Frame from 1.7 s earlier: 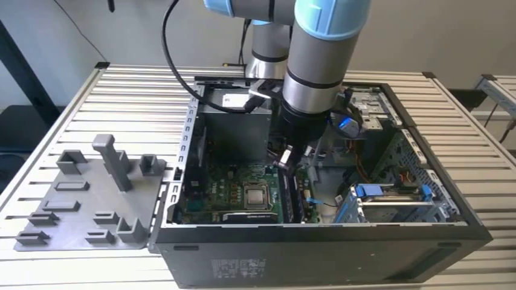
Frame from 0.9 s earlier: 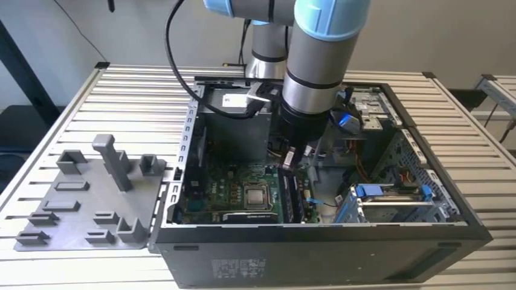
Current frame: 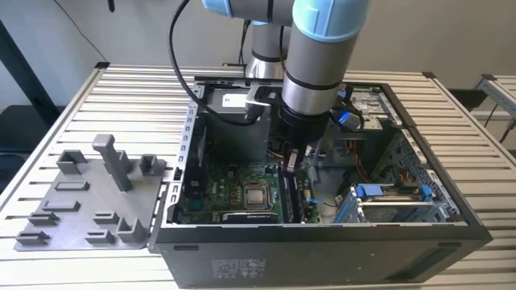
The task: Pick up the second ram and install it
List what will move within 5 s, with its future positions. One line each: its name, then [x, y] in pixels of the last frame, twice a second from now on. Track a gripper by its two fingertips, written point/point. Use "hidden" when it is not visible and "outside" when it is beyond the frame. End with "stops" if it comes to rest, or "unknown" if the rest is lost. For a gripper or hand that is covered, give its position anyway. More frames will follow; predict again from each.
gripper: [290, 174]/[290, 175] [291, 175]/[291, 175] [290, 176]/[290, 176] [289, 177]/[289, 177] [288, 178]/[288, 178] [289, 178]/[289, 178] [290, 179]/[290, 179] [289, 180]/[289, 181] [289, 184]/[289, 185] [288, 187]/[288, 188] [288, 189]/[288, 189]

